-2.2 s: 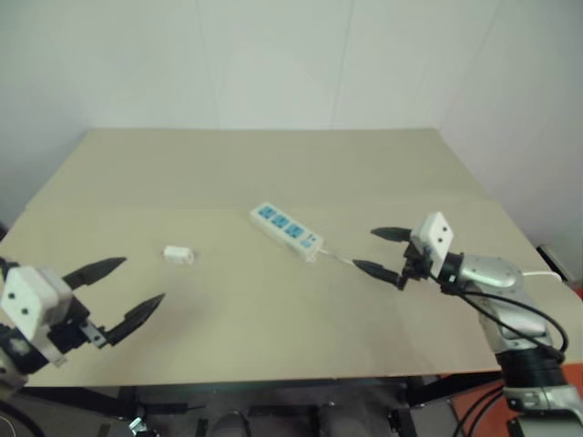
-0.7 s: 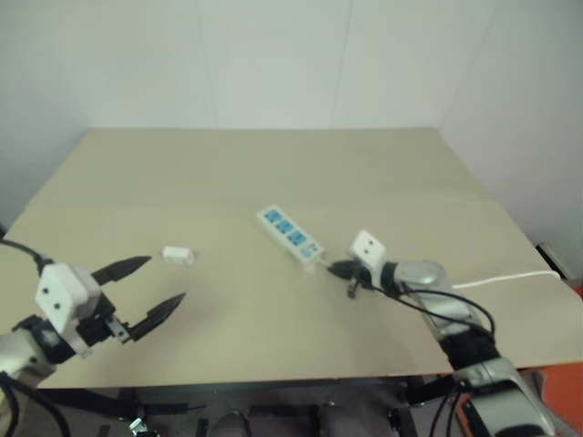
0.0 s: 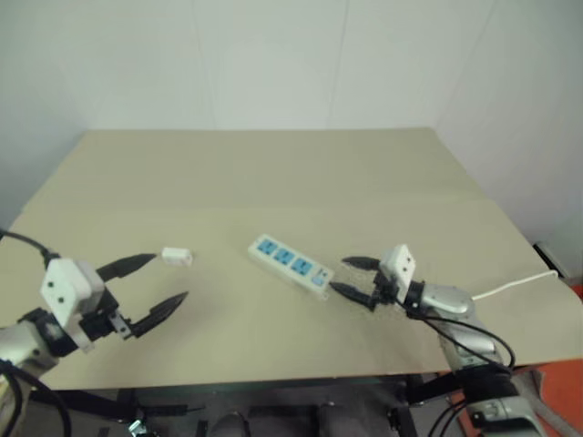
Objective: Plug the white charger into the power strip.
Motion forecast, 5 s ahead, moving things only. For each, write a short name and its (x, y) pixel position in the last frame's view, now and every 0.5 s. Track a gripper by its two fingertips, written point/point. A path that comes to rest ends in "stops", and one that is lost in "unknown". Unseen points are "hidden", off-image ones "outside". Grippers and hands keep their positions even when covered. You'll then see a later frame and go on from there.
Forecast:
white power strip with blue sockets: (291, 266) (290, 266) (288, 267) (285, 274) (281, 276) (271, 279) (264, 282) (255, 279) (250, 288) (246, 296) (244, 298)
white charger: (178, 256) (177, 256) (174, 258) (174, 258) (174, 258) (166, 261) (161, 263) stops
left gripper: (157, 255)/(189, 291) (162, 255)/(193, 292) (164, 254)/(195, 291) (165, 254)/(195, 292) (166, 255)/(197, 293) (168, 254)/(197, 293) (169, 253)/(197, 294) (171, 243)/(194, 285) (160, 220)/(167, 267) (162, 220)/(150, 260) (168, 234)/(148, 270)
right gripper: (341, 259)/(329, 283) (318, 252)/(300, 277) (309, 259)/(291, 285) (306, 264)/(288, 292) (304, 269)/(286, 297) (295, 269)/(281, 300) (288, 271)/(277, 301) (279, 265)/(270, 296) (273, 270)/(266, 303) (268, 276)/(265, 309) (266, 277)/(263, 311)

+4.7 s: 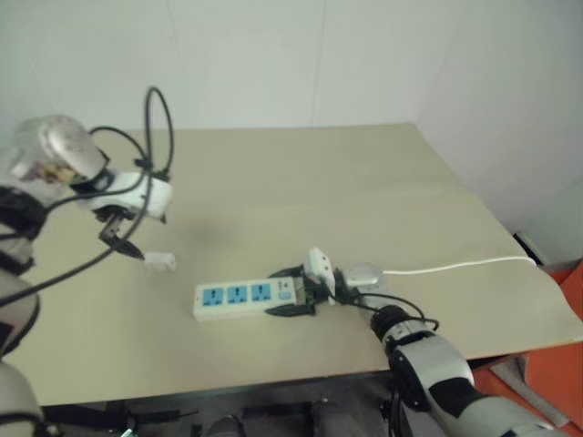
white power strip with blue sockets: (245, 299) (244, 297) (243, 297) (243, 297) (243, 297) (234, 301) (231, 302) (232, 300) stops
white charger: (159, 261) (159, 261) (161, 260) (163, 259) (173, 249) (233, 201) (251, 251) (252, 263) (245, 276) (250, 287) (251, 285)
left gripper: (165, 223)/(145, 259) (170, 242)/(151, 278) (172, 247)/(158, 278) (173, 249)/(165, 273) (182, 242)/(179, 261) (244, 196)/(243, 211) (260, 235)/(264, 250) (261, 247)/(265, 264) (254, 260)/(257, 276) (258, 272)/(261, 288) (260, 270)/(261, 286)
right gripper: (267, 278)/(264, 311) (266, 276)/(263, 311) (266, 276)/(262, 310) (266, 276)/(262, 310) (266, 276)/(262, 310) (257, 279)/(254, 314) (255, 280)/(251, 316) (259, 278)/(251, 312) stops

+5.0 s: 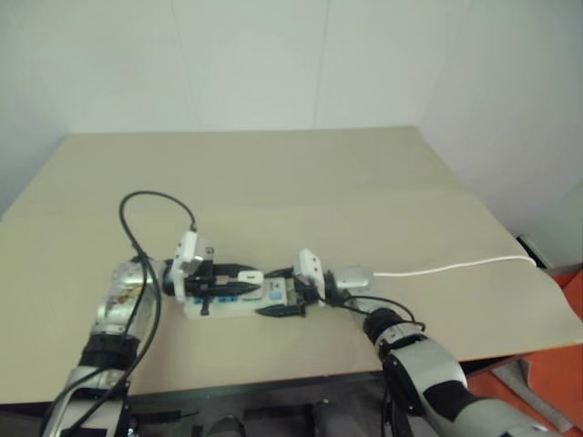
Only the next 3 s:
left gripper: (260, 270)/(261, 286) (261, 274)/(263, 290) (261, 277)/(263, 292) (260, 277)/(262, 292) (257, 277)/(258, 314) (223, 255)/(227, 293) (195, 245)/(203, 285)
right gripper: (261, 277)/(255, 311) (262, 277)/(255, 311) (262, 277)/(257, 311) (262, 277)/(257, 311) (264, 276)/(259, 310) (281, 268)/(279, 304) (304, 259)/(303, 295)

